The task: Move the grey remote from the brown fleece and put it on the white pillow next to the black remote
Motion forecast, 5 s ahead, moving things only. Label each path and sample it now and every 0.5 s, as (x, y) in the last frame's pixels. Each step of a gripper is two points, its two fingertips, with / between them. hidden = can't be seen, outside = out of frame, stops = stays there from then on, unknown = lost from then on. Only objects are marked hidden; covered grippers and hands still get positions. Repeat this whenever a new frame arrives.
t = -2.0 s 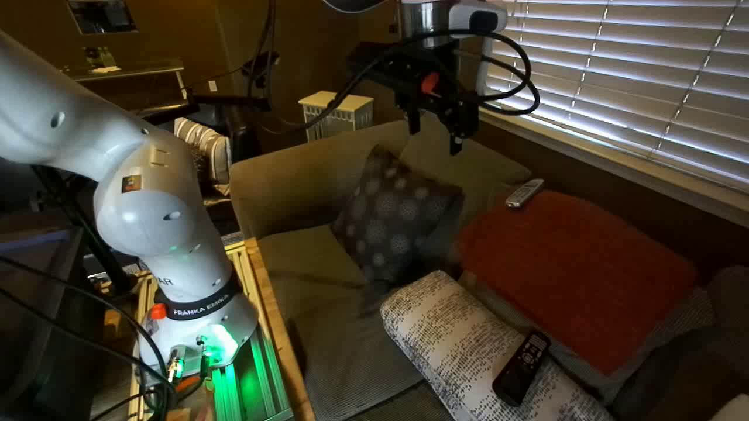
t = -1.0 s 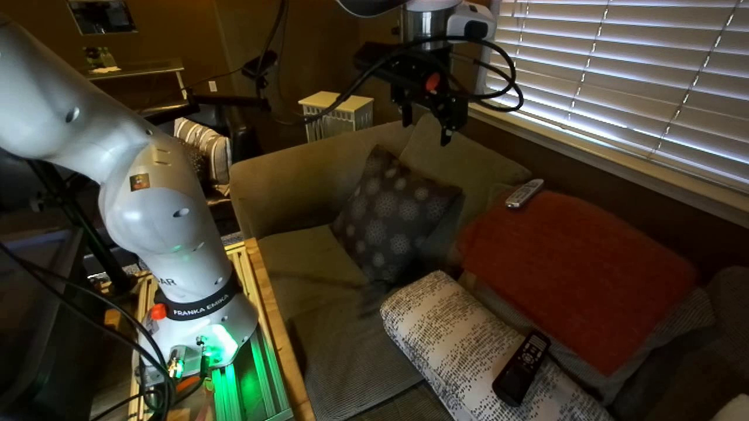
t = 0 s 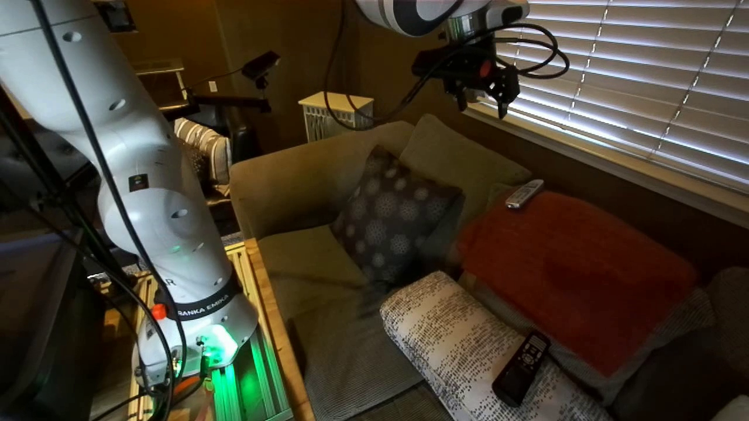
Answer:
gripper: (504, 114)/(467, 109) (540, 111)/(502, 111) (546, 123)/(509, 122) (545, 138)/(509, 137) (545, 141)/(509, 138) (535, 155)/(503, 148) (540, 163)/(510, 156) (544, 181)/(515, 173) (544, 191)/(515, 183) (544, 197)/(516, 189) (538, 200)/(511, 192)

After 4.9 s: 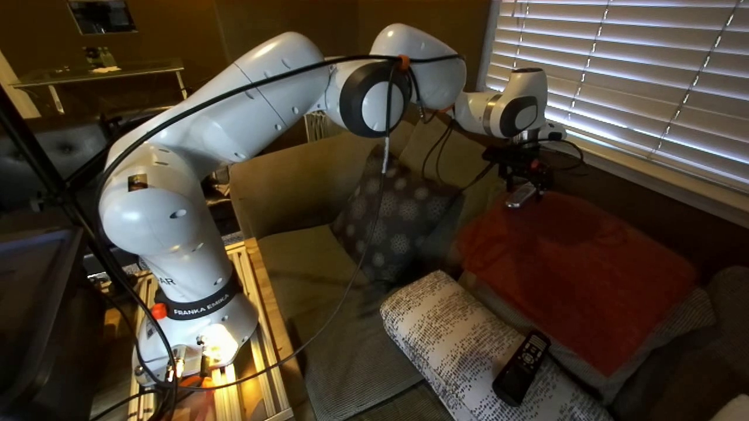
grey remote: (524, 193) (524, 193) (524, 188) (524, 181) (517, 179) (499, 186) (472, 207) (461, 214) (457, 245) (453, 273) (449, 294)
gripper: (539, 199)/(512, 191) (533, 200)/(516, 195) (533, 197)/(517, 192) (533, 188)/(517, 184) (528, 186)/(510, 182) (509, 195)/(492, 190) (483, 216)/(466, 209) (471, 223)/(456, 215) (470, 250)/(454, 243) (460, 288)/(443, 280) (460, 303)/(443, 295)

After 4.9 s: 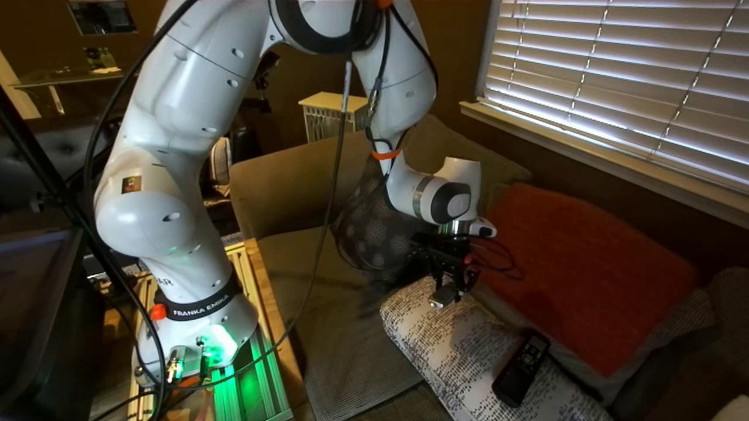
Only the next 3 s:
grey remote: (449, 292) (449, 299) (448, 305) stops
gripper: (458, 299)/(441, 292) (465, 309)/(448, 302) (458, 310)/(442, 301) (460, 313)/(441, 300) (461, 315)/(435, 296) (462, 307)/(436, 289) (464, 287)/(438, 269)

